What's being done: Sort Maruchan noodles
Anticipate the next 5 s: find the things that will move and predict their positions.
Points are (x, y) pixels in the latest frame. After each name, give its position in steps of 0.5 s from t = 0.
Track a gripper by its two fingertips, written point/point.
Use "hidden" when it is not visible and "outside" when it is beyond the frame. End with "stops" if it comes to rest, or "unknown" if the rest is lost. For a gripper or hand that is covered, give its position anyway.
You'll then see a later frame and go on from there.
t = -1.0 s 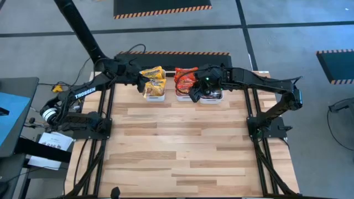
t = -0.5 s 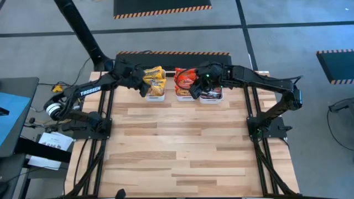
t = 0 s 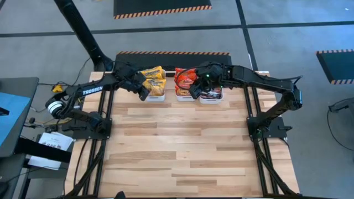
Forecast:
robot's left gripper: (149, 92)/(149, 92) (150, 95)/(150, 95) (149, 90)/(149, 90) (152, 95)/(152, 95) (146, 105)/(146, 105) (136, 105)/(136, 105) (132, 98)/(132, 98) (135, 99)/(135, 99) stops
robot's right gripper: (190, 85)/(194, 81) (189, 85)/(194, 81) (189, 85)/(194, 81) (190, 86)/(194, 81) (195, 86)/(199, 82) (194, 84)/(198, 80) (193, 83)/(198, 80) (196, 84)/(200, 80) (215, 86)/(219, 81) (223, 99)/(226, 94) (222, 108)/(223, 104)

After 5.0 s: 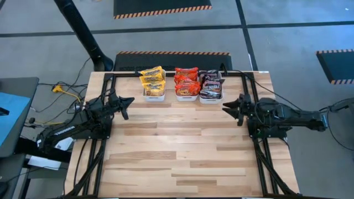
robot's right gripper: (222, 108)/(223, 104) (221, 111)/(221, 107) (221, 118)/(220, 113) stops

